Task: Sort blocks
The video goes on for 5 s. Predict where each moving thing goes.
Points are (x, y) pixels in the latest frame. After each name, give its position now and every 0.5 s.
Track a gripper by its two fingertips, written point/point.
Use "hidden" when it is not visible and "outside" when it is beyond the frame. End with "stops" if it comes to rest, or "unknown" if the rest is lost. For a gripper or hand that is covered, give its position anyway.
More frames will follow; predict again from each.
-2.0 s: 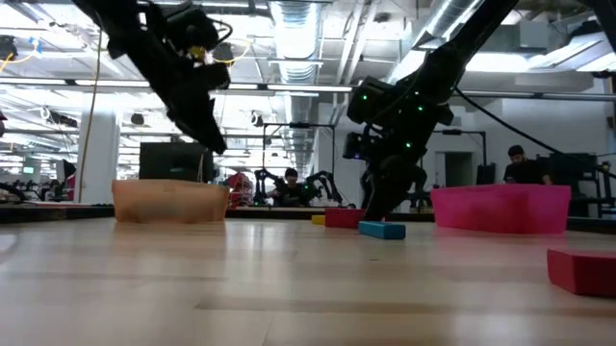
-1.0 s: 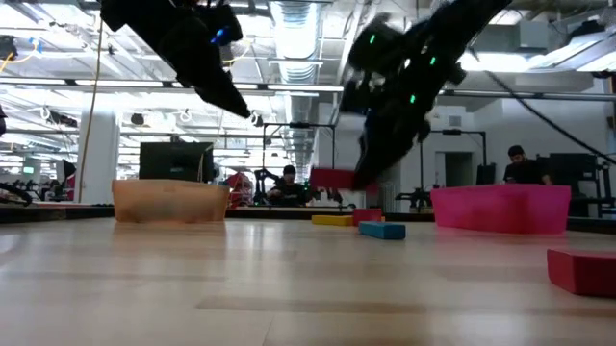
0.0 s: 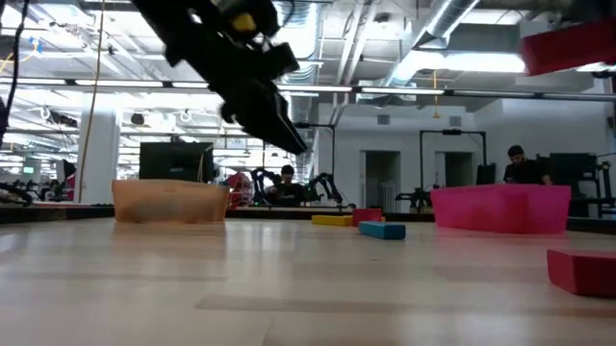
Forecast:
robot's left gripper: (306, 148)/(302, 152) (318, 180)/(314, 187) (313, 192)/(306, 198) (319, 196)/(314, 199) (349, 181)/(338, 182) (361, 177)/(341, 181) (345, 175)/(340, 172) (324, 208)/(323, 202) (320, 210)/(319, 203) (300, 223)/(301, 216) (296, 193)/(296, 185)
robot's right gripper: outside outside outside outside outside outside outside outside outside (452, 82)/(459, 115) (362, 167)/(374, 175)

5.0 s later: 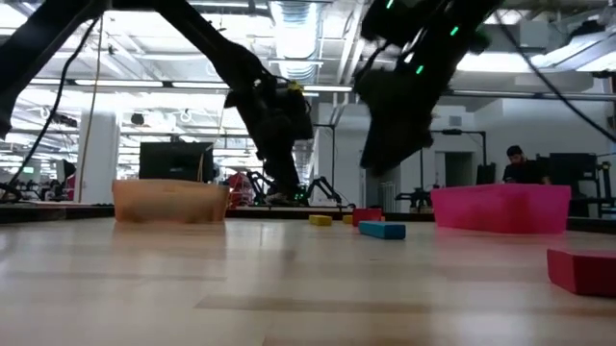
yellow block: (321, 221) (321, 221) (318, 221) (314, 221) (314, 221) (314, 221) (306, 221) (297, 221) (300, 219) (317, 219) (323, 221)
red block: (367, 217) (367, 217) (367, 217) (371, 217) (372, 217) (372, 217) (374, 217) (377, 217) stops
robot's left gripper: (296, 193)/(296, 185) (280, 162)/(279, 149) (264, 169)/(261, 157) (229, 211)/(225, 205) (273, 202)/(268, 204) (270, 205)/(259, 206) (256, 208)/(251, 208) (269, 206)/(270, 205) (282, 209)/(294, 209) (276, 237)/(288, 241) (279, 228)/(282, 233)
robot's right gripper: (362, 167)/(374, 175) (323, 194)/(336, 203) (315, 213)/(330, 220) (307, 183)/(316, 197) (336, 166)/(347, 178) (318, 198)/(334, 206) (293, 206)/(309, 221) (309, 144)/(323, 162) (355, 76)/(367, 92) (360, 73)/(371, 89) (366, 79)/(376, 94)

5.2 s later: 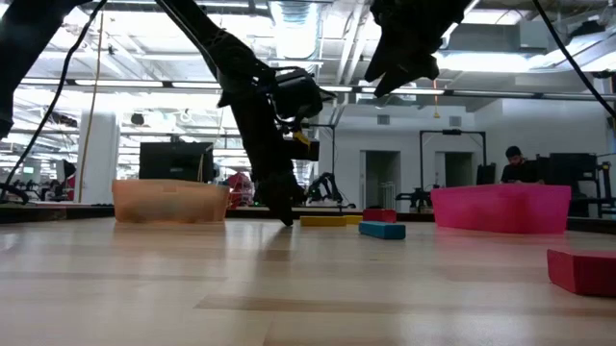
yellow block: (323, 221) (323, 221) (325, 221) (327, 221) (330, 221) (334, 221) (336, 221) (336, 221) (336, 221) (336, 221) (327, 223)
robot's left gripper: (283, 215)/(286, 226) (308, 214)/(314, 217) (310, 231)/(313, 234) (312, 236)/(312, 236) (302, 220)/(302, 221) (309, 211)/(312, 212) (317, 206)/(322, 206) (315, 206)/(321, 206) (318, 206)/(323, 206) (319, 206)/(324, 206) (313, 208)/(319, 209)
robot's right gripper: (366, 79)/(376, 94) (367, 75)/(376, 91) (363, 67)/(373, 85) (365, 67)/(374, 84) (388, 124)/(400, 129) (356, 191)/(364, 194) (351, 214)/(358, 216) (354, 211)/(362, 213) (355, 211)/(362, 212) (348, 208)/(356, 210) (339, 228)/(347, 231)

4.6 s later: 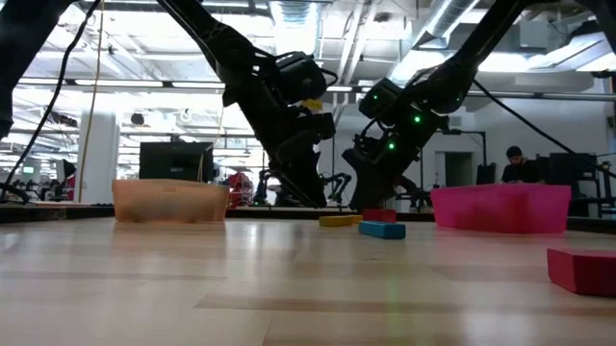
robot's left gripper: (319, 206)/(324, 206) (308, 211)/(313, 213) (304, 213)/(309, 215) (306, 207)/(309, 215) (301, 208)/(302, 218) (300, 213)/(299, 220) (305, 226)/(302, 231) (311, 225)/(309, 229) (314, 225)/(312, 227) (314, 225)/(313, 226) (295, 227)/(294, 228)
robot's right gripper: (349, 208)/(357, 210) (332, 222)/(340, 226) (344, 210)/(352, 215) (347, 213)/(354, 217) (320, 226)/(328, 230) (334, 209)/(341, 212) (339, 212)/(346, 216) (345, 201)/(352, 205) (347, 203)/(355, 207) (366, 172)/(373, 176) (411, 166)/(417, 167)

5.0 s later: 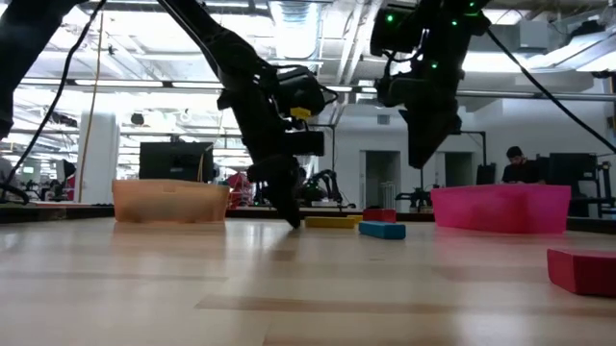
yellow block: (330, 222) (330, 222) (331, 222) (331, 222) (332, 222) (309, 158) (286, 56) (283, 29) (281, 20) (279, 15) (288, 28)
robot's left gripper: (295, 227)/(294, 228) (316, 199)/(313, 204) (317, 210)/(316, 210) (317, 230)/(316, 231) (314, 233)/(313, 234) (293, 175)/(290, 171) (271, 60)/(261, 47) (267, 45)/(255, 30) (271, 35)/(259, 21) (270, 33)/(257, 18) (273, 37)/(254, 14)
robot's right gripper: (411, 166)/(417, 167) (408, 163)/(412, 165) (392, 156)/(397, 159) (386, 153)/(391, 156) (389, 154)/(394, 156) (390, 121)/(390, 122) outside outside outside (296, 1)/(296, 0) (297, 3)/(297, 2)

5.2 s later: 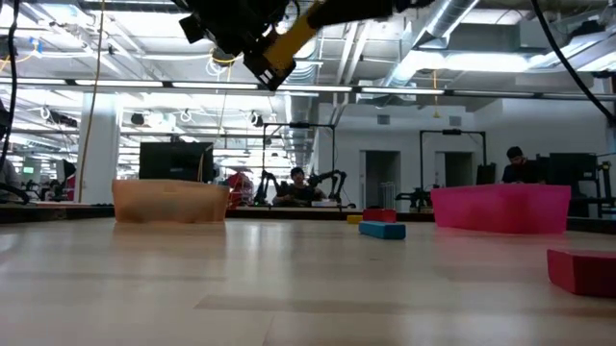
yellow block: (295, 37) (400, 84) (474, 112) (477, 129) (477, 154) (477, 172) (480, 179) (486, 182) (493, 193) hidden hidden
robot's left gripper: (277, 48)/(256, 23) (267, 121)/(256, 108) (258, 161)/(239, 150) (312, 91)/(285, 84) (365, 148)/(340, 144) (433, 162)/(414, 153) (503, 158)/(487, 142) (507, 173)/(504, 164) (466, 213)/(462, 213) (534, 148)/(561, 130) outside
robot's right gripper: (312, 21)/(312, 20) (402, 69)/(402, 69) (475, 96)/(477, 96) (473, 118)/(475, 118) (474, 146)/(477, 146) (474, 164)/(477, 164) (475, 167)/(478, 166) (471, 165)/(483, 164) (465, 113)/(481, 120) (454, 90)/(468, 102) (450, 71)/(463, 88)

